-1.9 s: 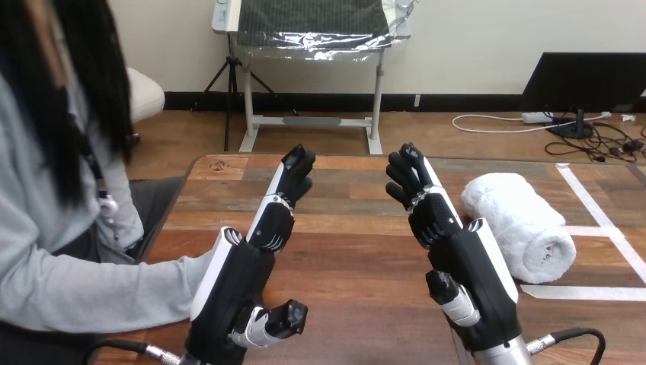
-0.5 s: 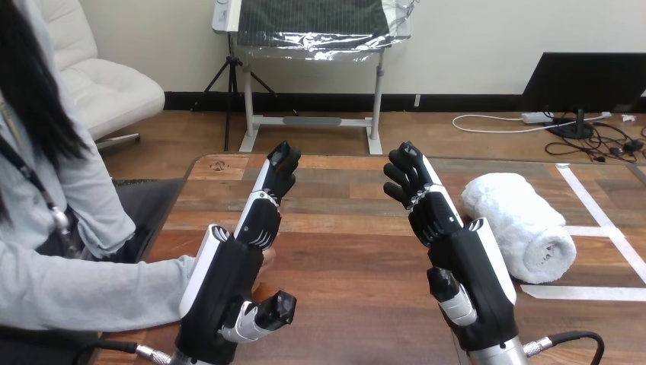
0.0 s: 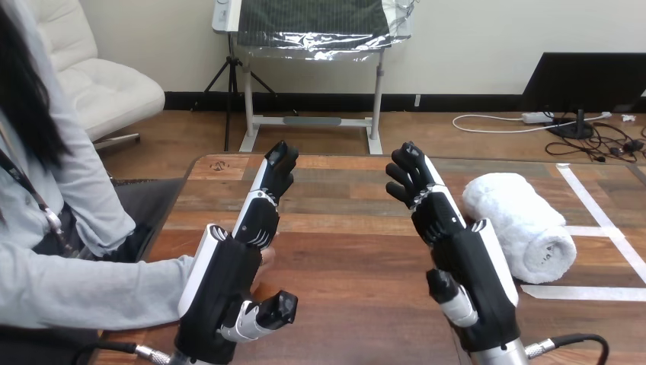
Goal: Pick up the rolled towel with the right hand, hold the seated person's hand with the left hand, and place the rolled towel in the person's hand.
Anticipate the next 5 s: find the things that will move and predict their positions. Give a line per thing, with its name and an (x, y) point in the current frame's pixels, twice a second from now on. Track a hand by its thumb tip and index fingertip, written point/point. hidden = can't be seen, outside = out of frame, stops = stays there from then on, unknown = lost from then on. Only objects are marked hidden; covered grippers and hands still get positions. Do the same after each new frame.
left robot hand: (290, 303)/(283, 144) (294, 303)/(284, 143) (296, 302)/(285, 142) (296, 298)/(284, 141) (298, 297)/(284, 138) stops
right robot hand: (434, 276)/(409, 145) (439, 271)/(415, 144) (443, 249)/(433, 127) (479, 181)/(511, 76) (513, 129)/(565, 48) (544, 85)/(611, 28) (543, 71)/(618, 13) (530, 72)/(605, 24) (517, 108)/(583, 71) (512, 147)/(578, 104) (505, 165)/(569, 127)

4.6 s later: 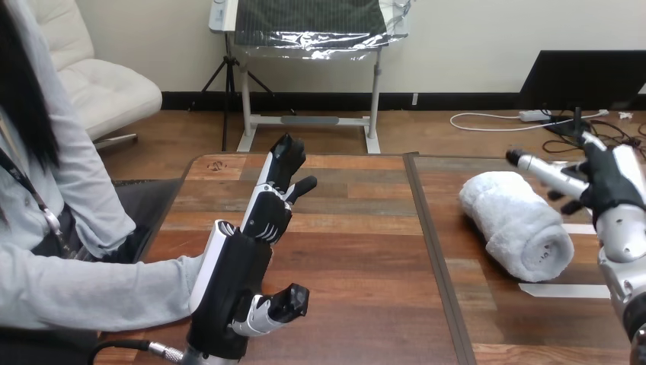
rolled white towel: (518, 227) (518, 231) (519, 236) (519, 239) (518, 240) (517, 240) (517, 241) (516, 241) (514, 240) (509, 239) (500, 238)
left robot hand: (301, 296)/(288, 137) (302, 299)/(289, 137) (302, 301)/(290, 137) (303, 303)/(291, 137) (302, 306)/(291, 137) (300, 307)/(294, 138) (298, 308)/(297, 138) (298, 309)/(299, 139) stops
right robot hand: (511, 155)/(577, 111) (504, 167)/(567, 131) (496, 179)/(557, 151) (490, 189)/(548, 167) (489, 194)/(545, 172) (486, 197)/(543, 175) (483, 200)/(540, 177) (480, 201)/(537, 178) (478, 200)/(533, 178) (473, 204)/(523, 177) (466, 211)/(508, 176)

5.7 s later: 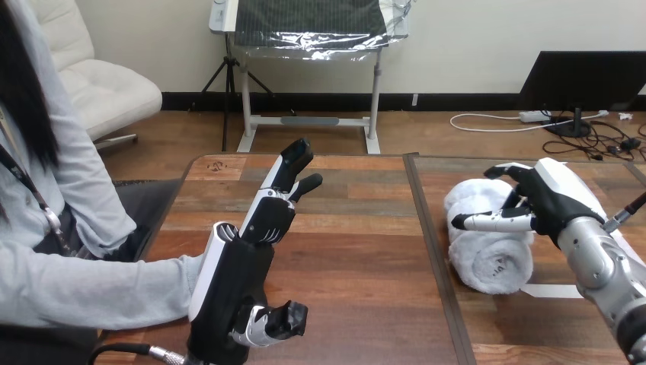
rolled white towel: (489, 236) (484, 236) (482, 235) (478, 234) (473, 234) (472, 237) (474, 238) stops
right robot hand: (455, 222)/(488, 173) (452, 234)/(473, 178) (457, 254)/(467, 193) (464, 282)/(459, 213) (468, 304)/(452, 230) (471, 306)/(453, 231) (475, 301)/(459, 226) (478, 296)/(465, 224) (476, 290)/(464, 220) (470, 280)/(459, 210) (470, 274)/(461, 204)

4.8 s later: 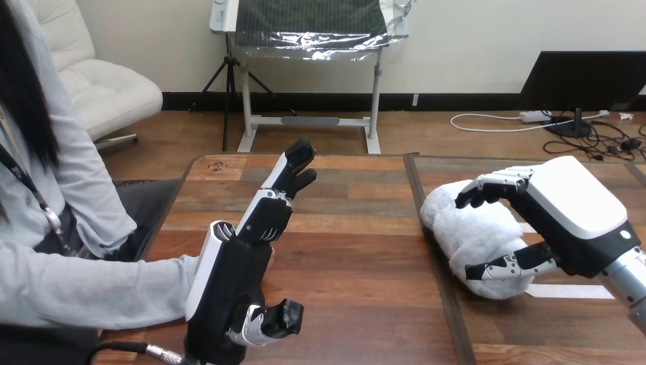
left robot hand: (296, 313)/(308, 143) (298, 313)/(312, 146) (299, 313)/(313, 147) (300, 312)/(314, 148) (301, 310)/(316, 150) (304, 308)/(320, 152) (306, 307)/(322, 153) (306, 307)/(323, 154) (305, 308)/(324, 155) (306, 310)/(325, 157) (307, 312)/(328, 160)
right robot hand: (468, 272)/(459, 203) (473, 277)/(463, 208) (475, 274)/(470, 201) (474, 247)/(485, 166) (473, 213)/(506, 124) (472, 194)/(523, 108) (478, 189)/(537, 122) (484, 189)/(543, 144) (483, 191)/(541, 165) (477, 197)/(534, 183) (466, 205)/(519, 203)

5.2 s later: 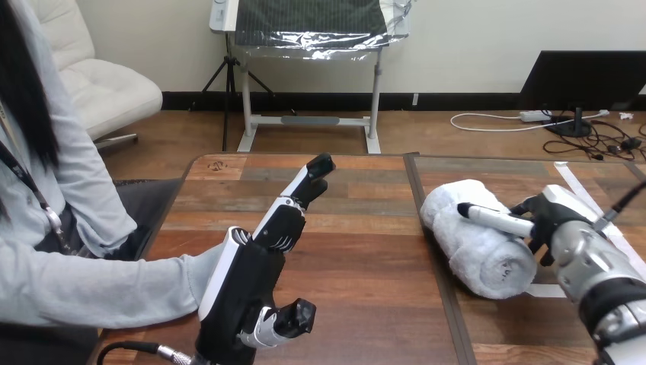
rolled white towel: (477, 239) (475, 239) (475, 239) (474, 241) (473, 242) (471, 244) (468, 245) (466, 247) (467, 239) (468, 231) (461, 212)
left robot hand: (308, 313)/(329, 160) (311, 314)/(331, 160) (316, 322)/(338, 159) (316, 323)/(340, 164) (315, 324)/(336, 167) (313, 324)/(335, 168) (311, 325)/(335, 169) (309, 326)/(333, 170) (312, 328)/(336, 173) (316, 330)/(340, 176) (326, 327)/(341, 176)
right robot hand: (460, 209)/(512, 211) (448, 203)/(504, 206) (435, 198)/(494, 196) (421, 215)/(483, 203) (419, 228)/(481, 207) (428, 244)/(477, 206) (438, 260)/(474, 205) (440, 263)/(473, 204) (439, 253)/(480, 199) (437, 240)/(488, 192) (428, 224)/(482, 173)

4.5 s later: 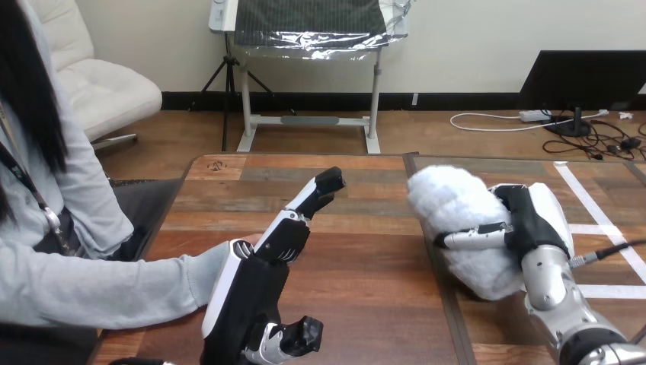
rolled white towel: (468, 232) (462, 213) (455, 195) (448, 179) (442, 182) (435, 184) (436, 182) (438, 182) (440, 190) (439, 196) (443, 189)
left robot hand: (315, 331)/(340, 176) (325, 327)/(341, 176) (336, 323)/(342, 175) (345, 318)/(339, 175) (347, 308)/(315, 177) (301, 294)/(272, 177) (278, 289)/(258, 174) (258, 285)/(246, 173) (243, 290)/(242, 185) (228, 299)/(237, 202) (219, 320)/(232, 225)
right robot hand: (437, 241)/(489, 194) (429, 225)/(483, 175) (421, 209)/(477, 156) (413, 195)/(471, 140) (406, 200)/(465, 144) (398, 203)/(460, 146) (399, 202)/(461, 142) (400, 204)/(464, 140) (402, 213)/(467, 149) (402, 218)/(467, 154) (405, 214)/(473, 146)
person's hand: (282, 236)/(276, 248) (281, 237)/(275, 249) (280, 239)/(273, 251) (279, 240)/(272, 252) (278, 242)/(272, 255) (279, 242)/(274, 256) (281, 241)/(276, 256) (283, 241)/(277, 256) (284, 243)/(278, 258) (285, 245)/(279, 259) (288, 250)/(281, 262)

